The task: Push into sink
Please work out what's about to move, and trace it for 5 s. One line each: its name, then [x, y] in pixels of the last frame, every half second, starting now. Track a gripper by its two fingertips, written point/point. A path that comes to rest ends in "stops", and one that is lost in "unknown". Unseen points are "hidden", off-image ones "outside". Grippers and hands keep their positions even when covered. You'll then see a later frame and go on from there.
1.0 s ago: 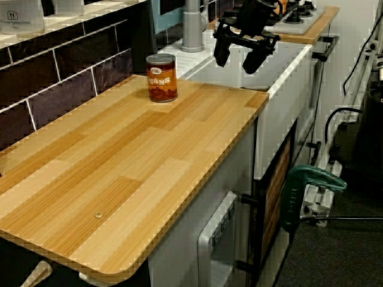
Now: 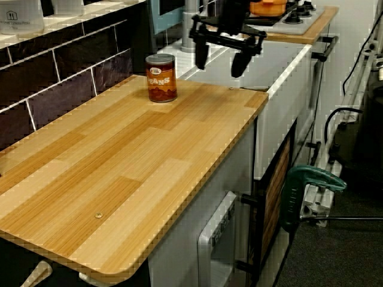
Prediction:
orange can of beans: [162, 78] [162, 78] [162, 78] [162, 78] [163, 77] [166, 76] [175, 73] [184, 70] [194, 68] [205, 66] hidden
black robot gripper: [200, 68]/[236, 76] [152, 81]/[189, 89] [121, 88]/[158, 96] [117, 88]/[151, 96] [117, 90]/[148, 95] [122, 90]/[151, 93] [140, 85]/[168, 88] [158, 81]/[186, 83] [173, 77]/[201, 79] [185, 75]/[213, 77] [203, 75]/[230, 77]

